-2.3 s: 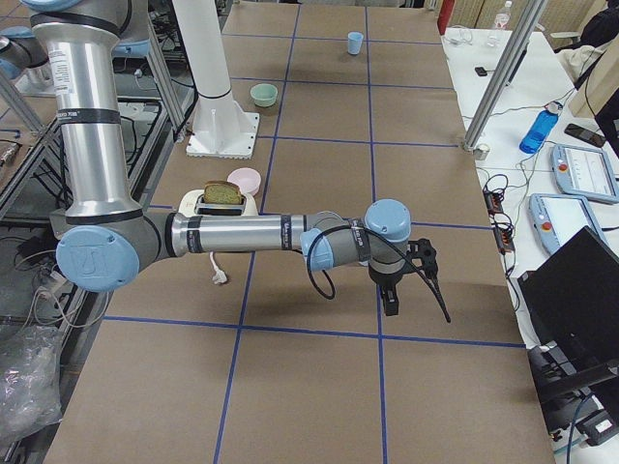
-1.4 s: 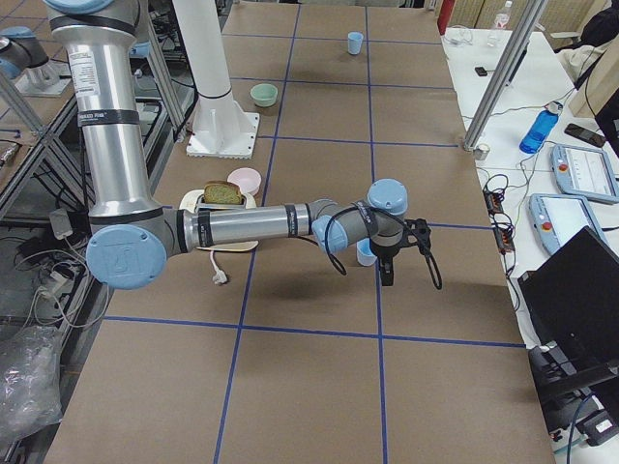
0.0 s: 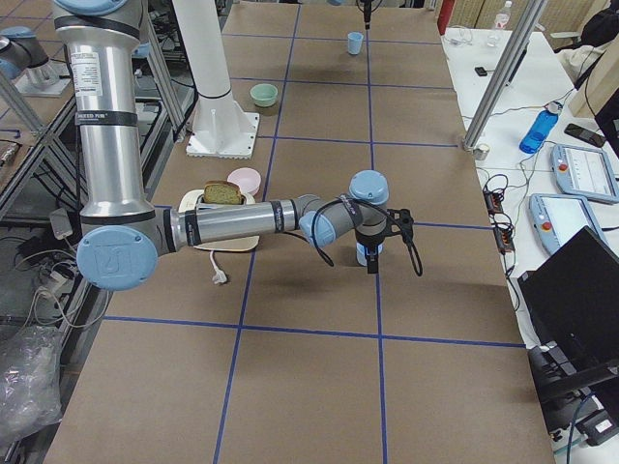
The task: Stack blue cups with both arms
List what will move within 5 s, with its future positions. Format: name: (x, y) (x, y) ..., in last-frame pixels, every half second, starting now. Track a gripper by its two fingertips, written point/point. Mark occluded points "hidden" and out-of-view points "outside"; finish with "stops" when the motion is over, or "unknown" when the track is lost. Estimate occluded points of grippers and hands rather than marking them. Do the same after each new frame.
robot's left gripper: (374, 17)/(373, 25) (370, 21)/(369, 29) (367, 23)/(365, 31) (363, 26)/(360, 34) (362, 28)/(359, 36) (361, 33)/(360, 37) (360, 36)/(360, 36) (363, 34)/(363, 35) (364, 26)/(364, 27) (364, 34)/(364, 34) (361, 45)/(361, 45)

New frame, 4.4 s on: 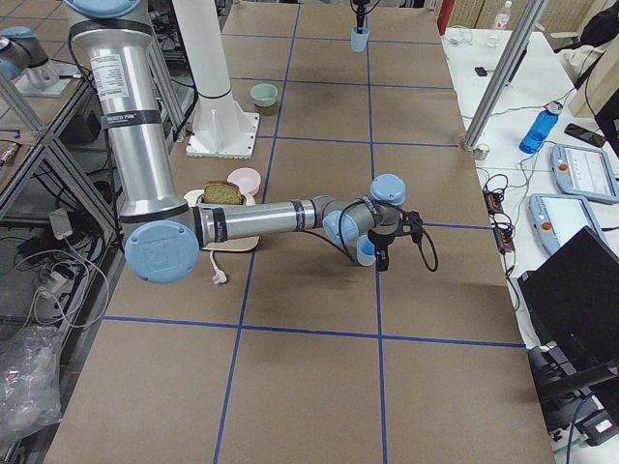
light blue cup: (360, 40) (357, 49) (355, 57) (354, 64) (353, 69) (347, 84) (342, 102) (339, 116) (335, 125) (331, 130) (329, 131)
light blue cup: (368, 251) (368, 251) (368, 251) (368, 251) (368, 251) (376, 246) (390, 235) (407, 214) (418, 197) (423, 185) (425, 181)
robot's left gripper: (365, 31)/(365, 31) (362, 42)/(362, 42) (360, 50)/(360, 50) (358, 56)/(358, 57) (356, 61)/(356, 61) (350, 75)/(350, 75) (345, 94)/(345, 95) (342, 110)/(342, 111) (338, 118)/(338, 118) (333, 123)/(333, 124) (332, 123)/(332, 126)
robot's right gripper: (377, 244)/(380, 269) (375, 245)/(378, 270) (373, 247)/(376, 272) (371, 248)/(374, 272) (371, 253)/(372, 267) (376, 255)/(376, 255) (393, 243)/(393, 244) (412, 218)/(412, 219) (423, 198)/(423, 199) (427, 189)/(427, 190) (429, 186)/(429, 187)

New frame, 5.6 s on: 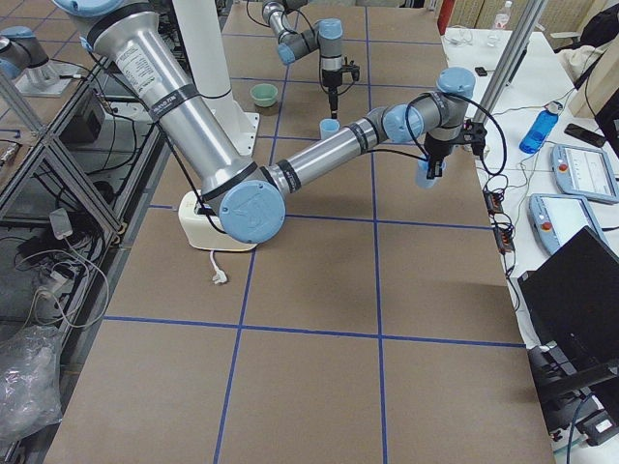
light blue cup: (427, 173) (412, 151) (397, 131) (383, 122) (372, 116) (363, 111) (353, 107) (346, 109) (339, 113) (332, 116) (331, 121)
robot's left gripper: (337, 107)/(338, 116) (358, 70)/(359, 77) (377, 37)/(376, 42) (382, 17)/(380, 21) (381, 5)/(378, 9) outside outside stops
robot's right gripper: (430, 177)/(430, 177) (411, 153)/(411, 154) (393, 133)/(392, 134) (381, 126)/(381, 127) (371, 122)/(370, 122) (361, 112)/(361, 113) (353, 111)/(353, 112) (342, 111)/(342, 111) (335, 116)/(334, 116) (331, 119)/(331, 120) (330, 120)/(330, 120)

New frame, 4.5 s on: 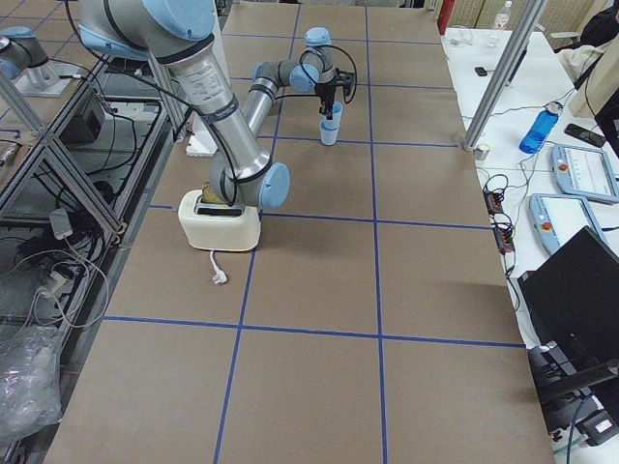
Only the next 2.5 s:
light blue cup: (332, 116) (331, 121) (330, 125) stops
robot's right gripper: (331, 119)/(331, 120) (330, 120)/(330, 120) (331, 118)/(330, 122) (340, 106)/(336, 122) (373, 117)/(372, 137) (392, 176)/(397, 199)

